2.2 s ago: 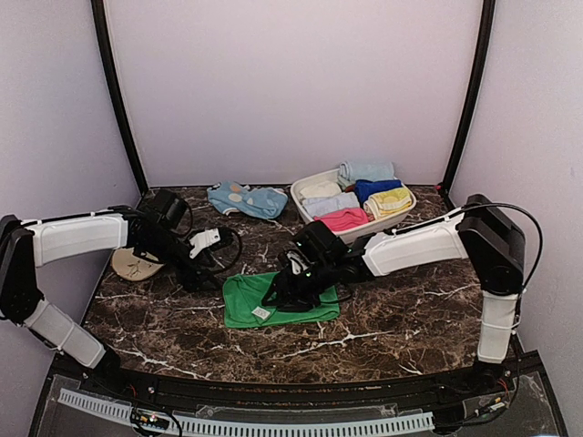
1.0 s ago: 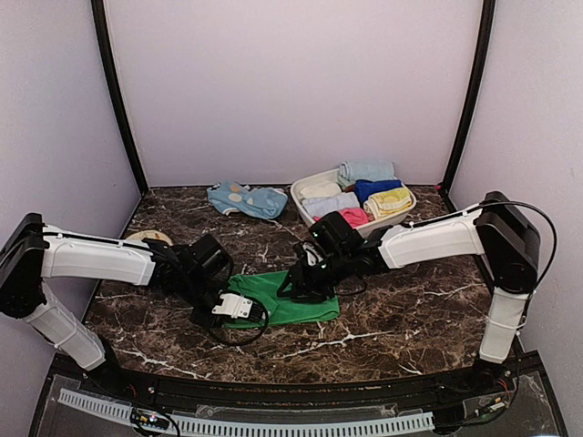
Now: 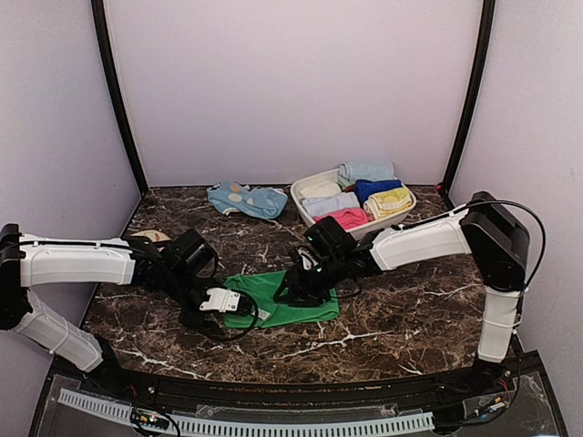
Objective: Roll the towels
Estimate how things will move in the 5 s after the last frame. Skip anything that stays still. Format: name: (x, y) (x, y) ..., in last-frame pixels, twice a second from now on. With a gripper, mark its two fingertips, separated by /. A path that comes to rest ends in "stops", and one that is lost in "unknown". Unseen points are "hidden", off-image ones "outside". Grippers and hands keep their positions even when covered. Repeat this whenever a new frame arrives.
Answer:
green towel: (281, 299) (280, 299) (280, 299) (279, 299) (279, 298) (274, 298) (264, 301) (263, 301) (258, 299) (254, 298) (250, 296)
robot's left gripper: (225, 307)/(219, 331) (209, 267)/(213, 289) (200, 265)/(206, 284) (203, 263)/(210, 279) (229, 269)/(236, 284) (219, 257)/(230, 276) (230, 251)/(238, 281) (215, 292)/(219, 320) (197, 243)/(208, 272) (178, 212)/(192, 240) (191, 236)/(205, 259)
robot's right gripper: (275, 300)/(288, 304) (257, 307)/(270, 311) (225, 304)/(237, 308) (226, 299)/(238, 303) (290, 274)/(300, 278) (302, 294)/(310, 297) (283, 295)/(292, 300) (306, 296)/(311, 297) (281, 321)/(286, 323) (245, 305)/(251, 307) (234, 339)/(236, 340)

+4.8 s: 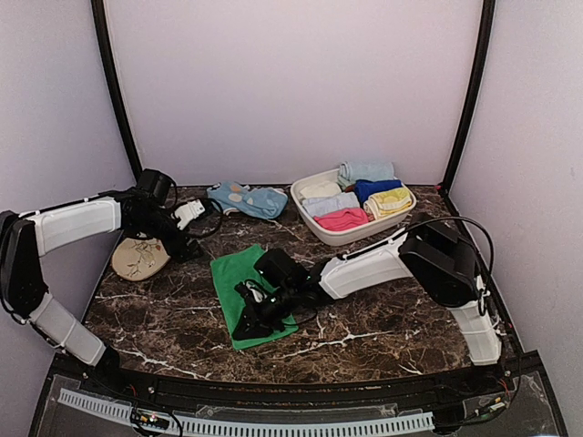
green towel: (251, 297) (249, 295) (249, 295) (246, 288) (239, 274) stops
robot's left gripper: (188, 231)/(202, 254) (193, 241)/(208, 263) (181, 230)/(200, 254) (184, 242)/(194, 271) (192, 266)/(195, 296) (199, 293)/(197, 323) (208, 274)/(210, 300) (200, 269)/(204, 289) (189, 271)/(193, 292) (187, 269)/(190, 291) (191, 283)/(190, 310)
robot's right gripper: (235, 337)/(237, 337) (225, 334)/(228, 335) (228, 277)/(236, 280) (231, 281)/(236, 283) (231, 251)/(237, 254) (252, 246)/(271, 243) (296, 225)/(327, 204) (258, 332)/(257, 305) (245, 319)/(245, 302) (251, 317)/(251, 310) (242, 304)/(242, 304)

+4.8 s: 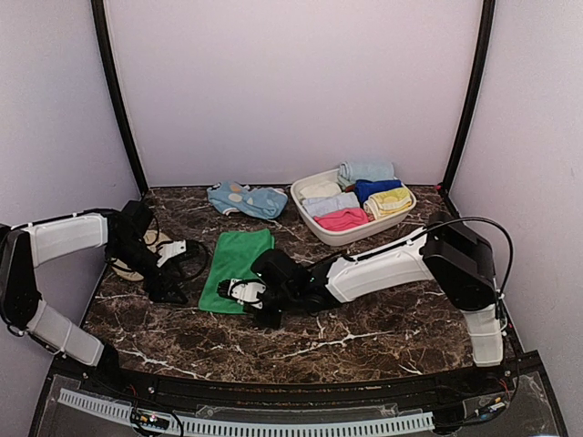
green towel: (237, 273) (238, 270) (238, 274) (240, 273) (238, 278) (234, 289) stops
robot's left gripper: (185, 278)/(186, 302) (206, 291)/(202, 320) (217, 298)/(214, 321) (218, 305)/(217, 311) (220, 311)/(219, 312) (216, 320)/(216, 320) (216, 316)/(216, 317) (216, 315)/(216, 316) (214, 307)/(215, 314) (217, 284)/(216, 304) (218, 311)/(215, 329)
robot's right gripper: (246, 310)/(246, 309) (247, 302)/(247, 302) (247, 308)/(247, 308) (249, 304)/(249, 304) (258, 301)/(263, 299) (286, 269)/(312, 245) (262, 313)/(272, 284) (242, 319)/(250, 300) (239, 306)/(239, 305) (241, 307)/(241, 307) (245, 309)/(245, 309)

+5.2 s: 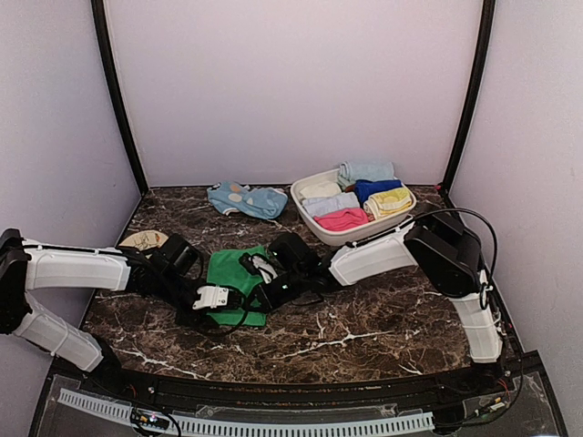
green towel: (235, 287) (233, 292) (230, 296) (229, 297) (229, 296) (229, 296) (228, 295) (228, 294) (230, 290) (232, 289) (235, 287)
robot's left gripper: (219, 309)/(217, 326) (220, 314)/(220, 318) (213, 324)/(213, 326) (212, 323)/(211, 325) (213, 325)/(212, 326) (213, 325)/(212, 326) (209, 314)/(207, 321) (189, 293)/(189, 305) (203, 304)/(201, 318) (215, 301)/(214, 311) (222, 303)/(222, 305)
robot's right gripper: (246, 308)/(246, 308) (247, 307)/(248, 307) (277, 263)/(304, 248) (309, 240)/(338, 212) (243, 350)/(239, 320) (230, 347)/(226, 325) (226, 330)/(226, 324) (225, 321)/(225, 320) (231, 305)/(232, 305) (231, 304)/(232, 304) (245, 289)/(267, 285)

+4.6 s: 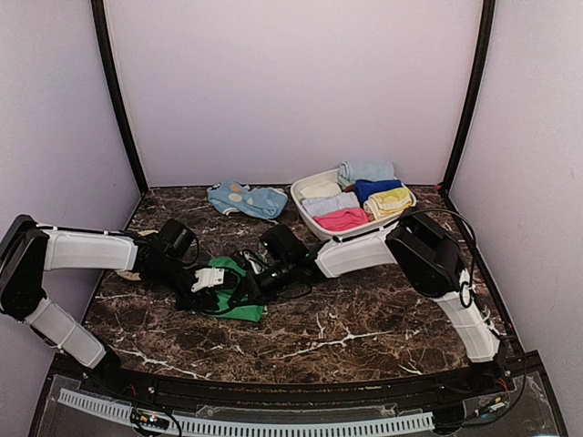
robot's left gripper: (217, 303)/(217, 309) (222, 303)/(222, 305) (221, 303)/(221, 304) (221, 303)/(221, 305) (218, 297)/(217, 304) (196, 293)/(195, 303) (202, 299)/(200, 312) (213, 304)/(211, 317) (220, 305)/(220, 309) (225, 304)/(224, 307) (228, 303)/(228, 305)
robot's right gripper: (231, 304)/(234, 305) (262, 278)/(288, 269) (274, 290)/(295, 257) (238, 332)/(234, 308) (234, 310)/(233, 301) (230, 303)/(230, 301) (227, 303)/(227, 303) (226, 310)/(226, 310) (230, 302)/(235, 304) (275, 273)/(302, 260) (273, 304)/(288, 266)

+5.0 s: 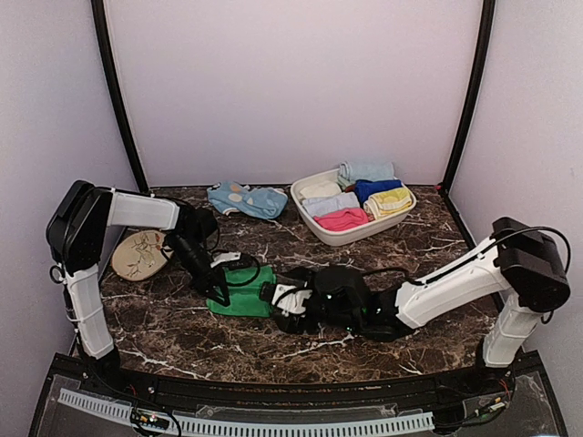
green towel: (241, 291) (240, 291) (239, 290) (238, 287) (237, 284) (240, 284) (243, 282) (245, 281) stops
robot's left gripper: (228, 303)/(228, 305) (228, 304)/(227, 305) (222, 292)/(221, 300) (194, 283)/(194, 295) (206, 284)/(205, 301) (221, 276)/(221, 291) (231, 277)/(231, 285) (232, 277)/(232, 284) (235, 278)/(235, 284) (234, 279)/(234, 284) (227, 275)/(226, 287)
robot's right gripper: (271, 312)/(282, 275) (239, 324)/(236, 301) (239, 309)/(239, 299) (237, 298)/(238, 293) (233, 291)/(235, 289) (235, 292)/(237, 291) (241, 291)/(255, 283) (304, 269)/(331, 249) (277, 302)/(289, 270) (240, 302)/(239, 279) (240, 289)/(241, 277)

